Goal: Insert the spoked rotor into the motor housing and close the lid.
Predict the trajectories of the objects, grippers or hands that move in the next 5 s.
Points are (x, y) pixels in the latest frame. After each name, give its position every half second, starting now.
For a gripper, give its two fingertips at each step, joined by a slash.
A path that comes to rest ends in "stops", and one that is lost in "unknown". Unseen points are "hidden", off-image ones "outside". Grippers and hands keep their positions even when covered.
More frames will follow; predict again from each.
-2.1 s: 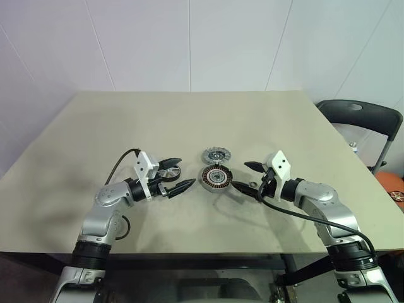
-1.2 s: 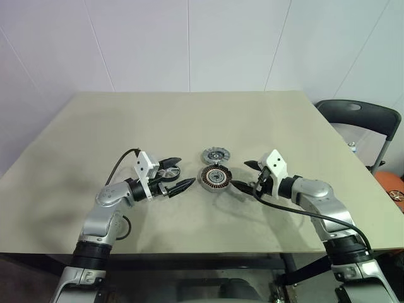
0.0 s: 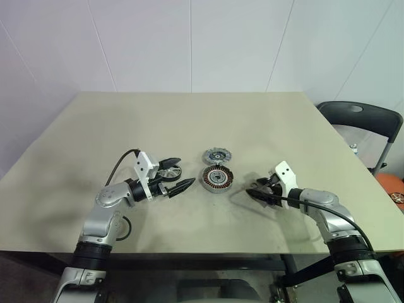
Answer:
small metal bearing: (253, 185) (240, 179) (224, 170) (215, 172) (215, 176) (215, 176) hidden hidden (215, 176) stops
right gripper: (256, 181)/(246, 190) (240, 176)/(236, 181) (224, 168)/(220, 172) (217, 170)/(213, 174) (219, 173)/(215, 178) (217, 173)/(213, 178) (215, 174)/(209, 179) (213, 174)/(206, 180) (215, 172)/(210, 177) stops

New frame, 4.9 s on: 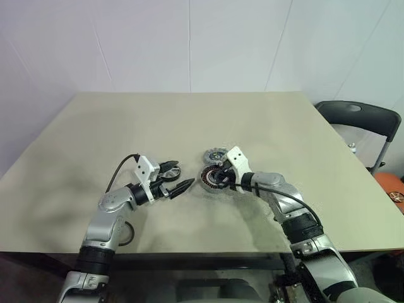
spoked rotor: (166, 172) (166, 172) (166, 172) (167, 171) (170, 169) (177, 164) (187, 177) (197, 190) (200, 192) (200, 191) (200, 187)
left gripper: (179, 162)/(195, 179) (175, 165)/(187, 179) (166, 171)/(169, 179) (167, 170)/(166, 174) (173, 171)/(172, 175) (180, 163)/(178, 168) (187, 163)/(185, 168) (194, 163)/(192, 167) (184, 170)/(196, 177) (189, 174)/(199, 181) (194, 176)/(197, 180)
right gripper: (217, 172)/(213, 177) (214, 162)/(207, 170) (214, 149)/(203, 163) (213, 144)/(201, 161) (213, 146)/(201, 163) (216, 150)/(204, 167) (224, 157)/(213, 174) (231, 165)/(222, 182) (229, 165)/(220, 182) (226, 164)/(216, 180) (225, 163)/(215, 180)

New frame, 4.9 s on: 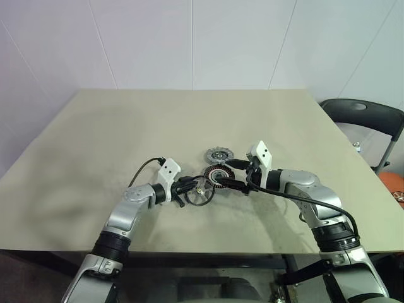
spoked rotor: (199, 191) (200, 174) (197, 151) (203, 146) (220, 150) (223, 157) (223, 159) (227, 158) (233, 159) stops
left gripper: (195, 179)/(198, 183) (189, 165)/(192, 168) (184, 141)/(187, 145) (192, 134)/(194, 138) (211, 138)/(214, 141) (216, 146)/(219, 149) (217, 149)/(220, 152) (217, 150)/(223, 164) (214, 154)/(221, 167) (193, 152)/(201, 165) (192, 166)/(201, 177)
right gripper: (225, 163)/(215, 179) (225, 164)/(215, 180) (224, 165)/(215, 181) (239, 159)/(229, 174) (240, 158)/(229, 174) (241, 156)/(228, 171) (242, 155)/(228, 171) (242, 154)/(228, 170) (242, 155)/(228, 170) (236, 156)/(225, 172) (244, 145)/(230, 163)

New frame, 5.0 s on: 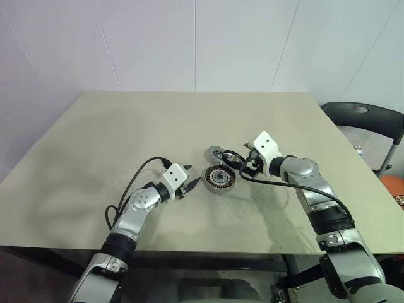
spoked rotor: (234, 160) (231, 160) (234, 157) (237, 155) (228, 136) (222, 152) (217, 159) (211, 162) (206, 164) (210, 164) (214, 162)
left gripper: (192, 166)/(201, 177) (193, 162)/(202, 175) (191, 163)/(201, 174) (189, 163)/(199, 173) (186, 159)/(196, 168) (180, 150)/(191, 158) (179, 150)/(190, 157) (180, 152)/(190, 158) stops
right gripper: (244, 145)/(230, 163) (246, 153)/(234, 172) (238, 157)/(231, 169) (231, 161)/(229, 167) (222, 144)/(218, 148) (217, 151)/(216, 155) (212, 155)/(212, 159) (206, 157)/(207, 160) (203, 158)/(204, 162) (205, 158)/(205, 162) (208, 162)/(208, 165)

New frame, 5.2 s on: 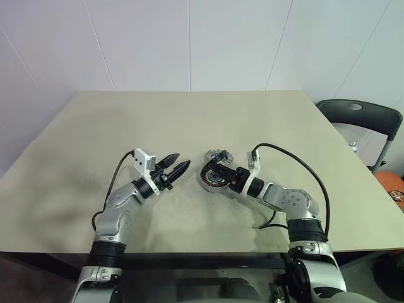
spoked rotor: (216, 161) (222, 163) (223, 164) (223, 165) stops
left gripper: (180, 154)/(191, 160) (180, 154)/(191, 160) (180, 155)/(191, 161) (184, 157)/(194, 163) (186, 158)/(196, 165) (186, 159)/(196, 165) (186, 159)/(196, 166) stops
right gripper: (210, 163)/(209, 167) (215, 170)/(213, 172) (220, 160)/(216, 164) (223, 151)/(216, 157) (223, 154)/(216, 161) (222, 159)/(215, 166) (216, 167)/(210, 174) (207, 178)/(203, 186) (215, 167)/(210, 174) (235, 144)/(228, 149) (243, 153)/(237, 156)

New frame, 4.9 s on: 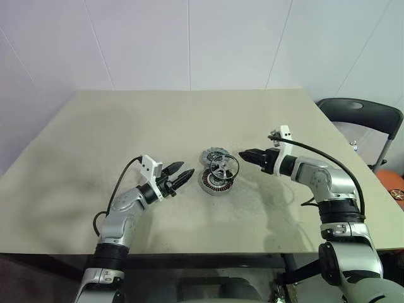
spoked rotor: (224, 168) (225, 167) (225, 171) (223, 171) (223, 171) (224, 170) (223, 170) (223, 170) (222, 171) (218, 172) (216, 174)
right gripper: (245, 150)/(239, 153) (237, 163)/(232, 165) (234, 165)/(230, 168) (229, 164)/(225, 166) (225, 163)/(221, 165) (224, 158)/(221, 160) (225, 157)/(224, 160) (223, 157)/(222, 161) (223, 161)/(222, 165) (220, 166)/(218, 169) (218, 170)/(215, 172)

